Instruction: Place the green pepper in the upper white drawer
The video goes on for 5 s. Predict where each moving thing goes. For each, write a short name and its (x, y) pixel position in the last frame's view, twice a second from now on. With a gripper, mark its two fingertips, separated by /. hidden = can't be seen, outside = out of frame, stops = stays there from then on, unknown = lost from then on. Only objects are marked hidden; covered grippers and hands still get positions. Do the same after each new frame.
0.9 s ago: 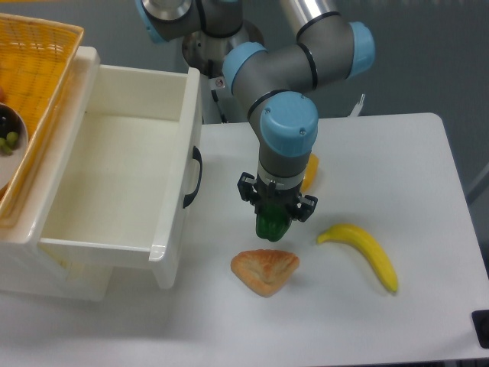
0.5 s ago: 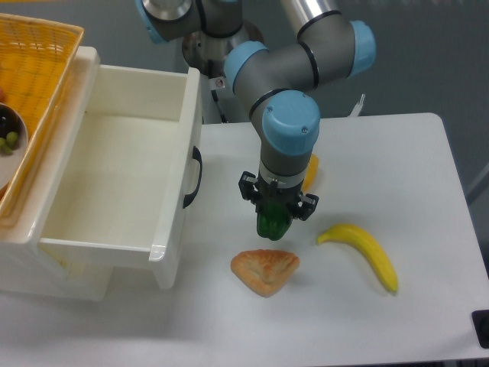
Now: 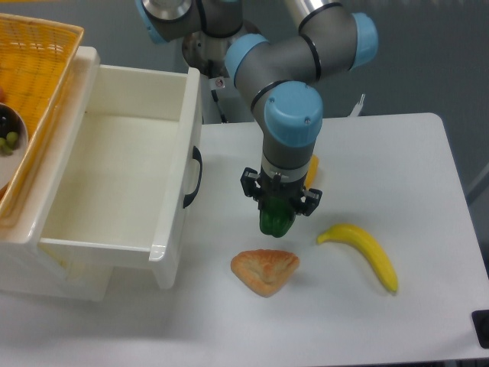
green bell pepper: (277, 216) (277, 208) (274, 193) (257, 176) (229, 156) (209, 139) (182, 136) (160, 136) (145, 137) (136, 139) (130, 144)
gripper: (286, 216)/(266, 210) (288, 208)/(266, 202) (289, 198)/(267, 194) (267, 176)/(243, 174) (239, 155)/(215, 153) (224, 139)/(200, 135) (196, 135)/(171, 130) (174, 136)/(149, 129) (157, 139)/(132, 132) (150, 141)/(125, 133) (143, 145)/(114, 136)

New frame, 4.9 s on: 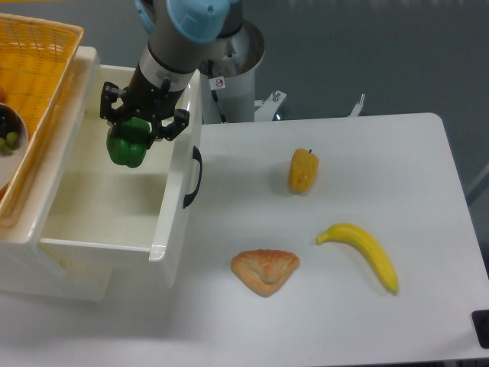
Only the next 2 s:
green bell pepper: (129, 142) (139, 162) (148, 178) (155, 180) (160, 181)
gripper: (143, 145)/(114, 135) (142, 147)/(110, 137) (146, 149)/(107, 136) (147, 145)/(107, 132) (188, 146)/(138, 129)

